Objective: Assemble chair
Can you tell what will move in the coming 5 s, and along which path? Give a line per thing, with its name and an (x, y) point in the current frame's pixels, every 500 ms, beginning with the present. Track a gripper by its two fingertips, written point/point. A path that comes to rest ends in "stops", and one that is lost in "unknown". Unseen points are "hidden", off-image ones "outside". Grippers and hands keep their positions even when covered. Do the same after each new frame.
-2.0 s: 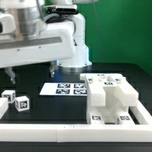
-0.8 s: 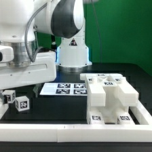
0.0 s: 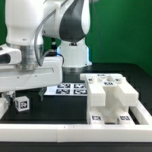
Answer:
white cube nut with markers: (22, 104) (25, 103) (30, 101) (39, 94) (42, 92) (40, 94) stops
gripper: (12, 105)/(36, 101) (18, 105)/(41, 101) (24, 104)/(36, 102) (31, 97)/(41, 96) (36, 93)/(46, 92) (34, 94)/(43, 95) (30, 92)/(47, 92) (28, 91)/(50, 91) (29, 91)/(51, 92) (29, 93)/(50, 95) (30, 91)/(51, 94)

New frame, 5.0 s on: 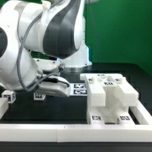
white cube nut with markers: (39, 94) (39, 94) (39, 94) (38, 94) (36, 88) (37, 89) (38, 92) (39, 94) (40, 94) stops
gripper: (30, 91)/(51, 94) (28, 92)/(48, 94) (29, 92)/(48, 93) (34, 92)/(42, 93) (33, 84)/(42, 84) (33, 89)/(42, 90) (34, 91)/(43, 93) (33, 92)/(47, 93) (33, 92)/(53, 92) (32, 96)/(53, 95) (33, 92)/(54, 90)

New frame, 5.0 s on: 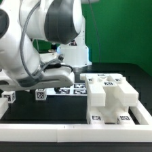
white cube nut with markers: (41, 94) (41, 94) (41, 94) (42, 92) (45, 79) (56, 66) (71, 54) (83, 47) (118, 55) (118, 60) (126, 68)
white cube nut with markers: (9, 97) (9, 97) (10, 94) stops
gripper: (33, 92)/(54, 90) (30, 90)/(51, 88) (33, 93)/(53, 93) (37, 94)/(51, 93) (40, 89)/(50, 88) (42, 74)/(52, 73) (69, 54)/(80, 53) (75, 50)/(86, 49) (112, 58)/(124, 58) (111, 62)/(123, 62) (120, 72)/(131, 71)

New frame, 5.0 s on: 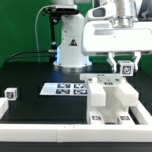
white cube nut with markers: (126, 68) (124, 72) (123, 74) (124, 75) (124, 75) (124, 75) (124, 75) (124, 75) (124, 75) (125, 74) (126, 74)
white chair assembly: (109, 99) (109, 99) (108, 99) (108, 99) (108, 99) (108, 99) (108, 99) (108, 99) (109, 99) (111, 99) (113, 99)
gripper: (120, 72)/(131, 71) (117, 77)/(128, 77) (117, 77)/(128, 77) (113, 77)/(131, 77) (116, 71)/(142, 69) (112, 71)/(139, 68) (113, 71)/(141, 70) (110, 75)/(138, 75) (118, 75)/(131, 75) (121, 74)/(132, 75) (119, 74)/(135, 76)

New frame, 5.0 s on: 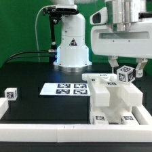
white cube nut with markers: (126, 74) (126, 74) (126, 74) (127, 75) (128, 74) (129, 74) (129, 74) (129, 74) (129, 74) (131, 74) (131, 74)
white chair assembly: (113, 99) (113, 99) (113, 99) (113, 99) (113, 98) (113, 97) (114, 97) (114, 97) (114, 97) (115, 97) (116, 97)
gripper: (119, 74)/(135, 76) (113, 72)/(141, 71) (116, 72)/(140, 69) (121, 72)/(138, 68) (124, 71)/(135, 70) (124, 70)/(136, 70) (123, 70)/(139, 71) (116, 72)/(144, 72) (118, 73)/(145, 72) (125, 73)/(138, 73) (127, 73)/(137, 74)

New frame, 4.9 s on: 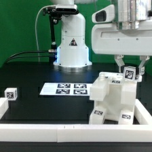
white cube nut with markers: (131, 74) (133, 74) (132, 74) (132, 74) (133, 74) (135, 73) (135, 74) (135, 75) (135, 75) (136, 75) (137, 75)
white chair assembly: (115, 97) (119, 98) (119, 98) (119, 98) (119, 98) (120, 98) (121, 98) (121, 99) (121, 99) (121, 98) (122, 98)
gripper: (126, 73)/(137, 74) (128, 73)/(137, 74) (120, 73)/(148, 72) (121, 74)/(148, 72) (128, 74)/(141, 73) (132, 72)/(142, 73) (132, 72)/(141, 74) (126, 72)/(150, 74) (123, 76)/(151, 75) (129, 76)/(145, 76) (132, 75)/(143, 76)

